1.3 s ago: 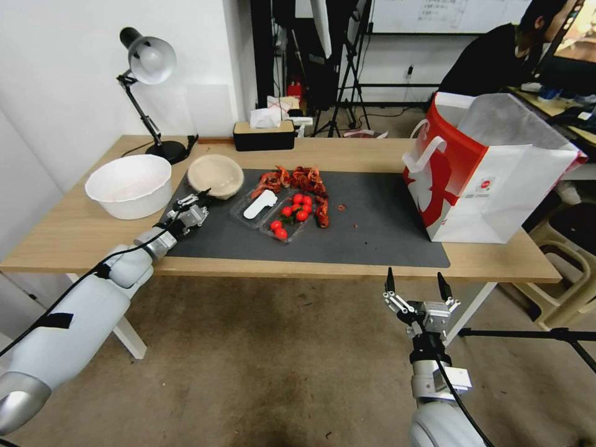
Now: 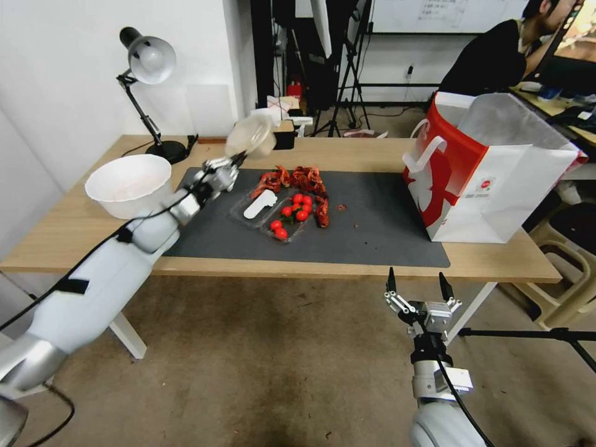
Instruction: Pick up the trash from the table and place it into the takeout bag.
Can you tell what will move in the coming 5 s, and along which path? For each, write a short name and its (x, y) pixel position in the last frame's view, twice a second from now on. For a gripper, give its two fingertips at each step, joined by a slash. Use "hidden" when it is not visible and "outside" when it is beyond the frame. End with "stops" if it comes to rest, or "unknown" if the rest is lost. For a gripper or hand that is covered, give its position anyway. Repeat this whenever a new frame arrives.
beige bowl: (250, 137) (348, 106) (445, 75) (480, 94) (499, 125) hidden hidden hidden hidden hidden hidden
robot's left gripper: (228, 173)/(228, 173) (328, 108)/(328, 108) (425, 84)/(425, 84) (503, 85)/(503, 86) (508, 106)/(508, 106) (492, 103)/(502, 128) (319, 89)/(348, 123) (237, 120)/(272, 144) (187, 150)/(226, 170) (172, 178)/(213, 194) (158, 219)/(200, 228)
robot's right gripper: (440, 273)/(392, 268) (446, 274)/(397, 268) (447, 274)/(399, 268) (449, 275)/(400, 268) (451, 274)/(402, 267) (452, 275)/(403, 267) (451, 272)/(402, 265) (448, 271)/(399, 264) (444, 271)/(395, 265) stops

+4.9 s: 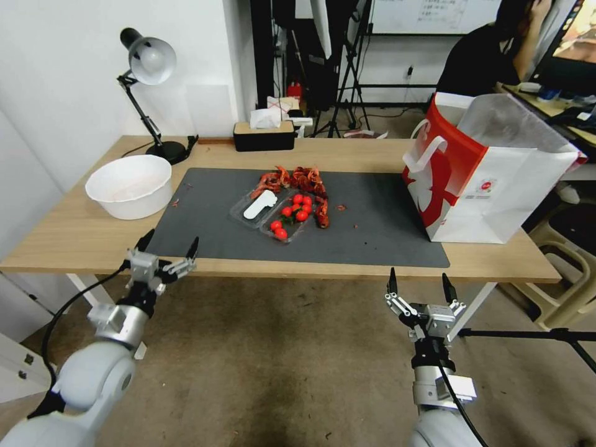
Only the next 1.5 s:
robot's left gripper: (161, 206)/(204, 217) (148, 252)/(191, 257) (148, 258)/(192, 263) (146, 258)/(190, 263)

